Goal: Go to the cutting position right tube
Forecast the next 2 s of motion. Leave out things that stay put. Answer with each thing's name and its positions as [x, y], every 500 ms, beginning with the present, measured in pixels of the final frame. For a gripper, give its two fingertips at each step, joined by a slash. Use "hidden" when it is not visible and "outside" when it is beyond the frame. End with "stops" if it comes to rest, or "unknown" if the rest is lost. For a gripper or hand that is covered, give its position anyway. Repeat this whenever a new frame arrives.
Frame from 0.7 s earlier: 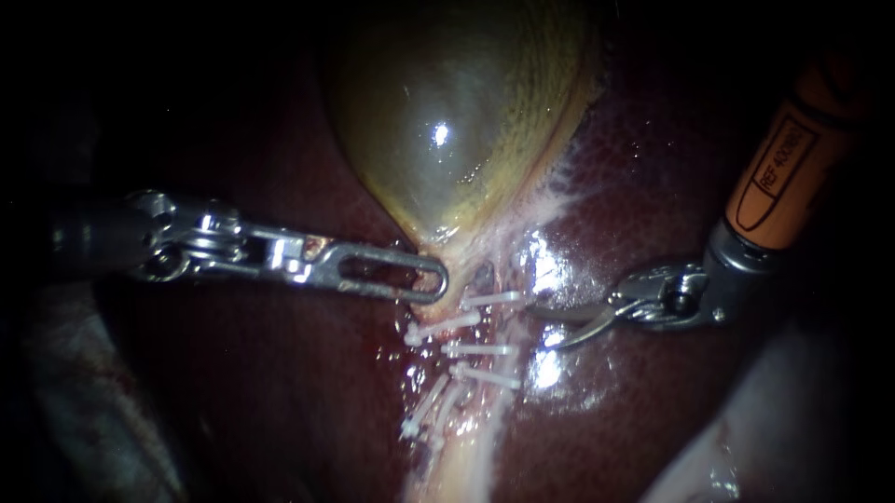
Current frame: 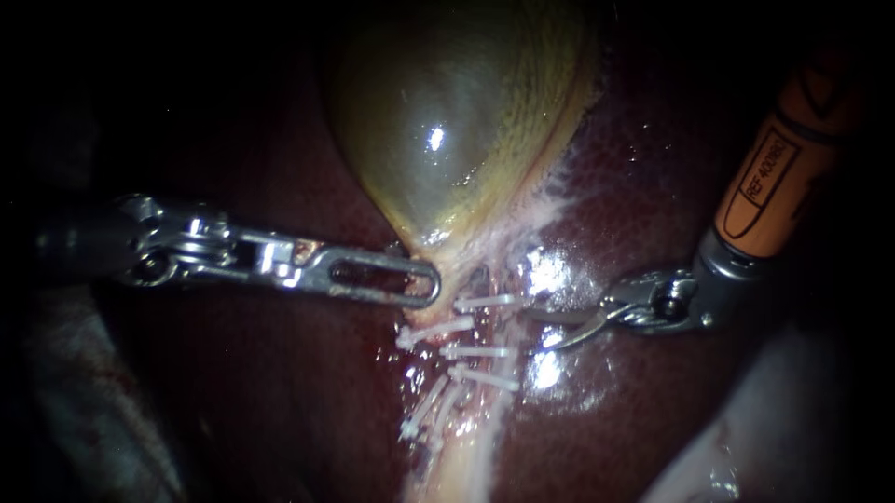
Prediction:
right gripper: [520, 314]/[527, 352] [506, 320]/[508, 359] [495, 321]/[496, 361] [484, 322]/[485, 362] [477, 323]/[478, 363]

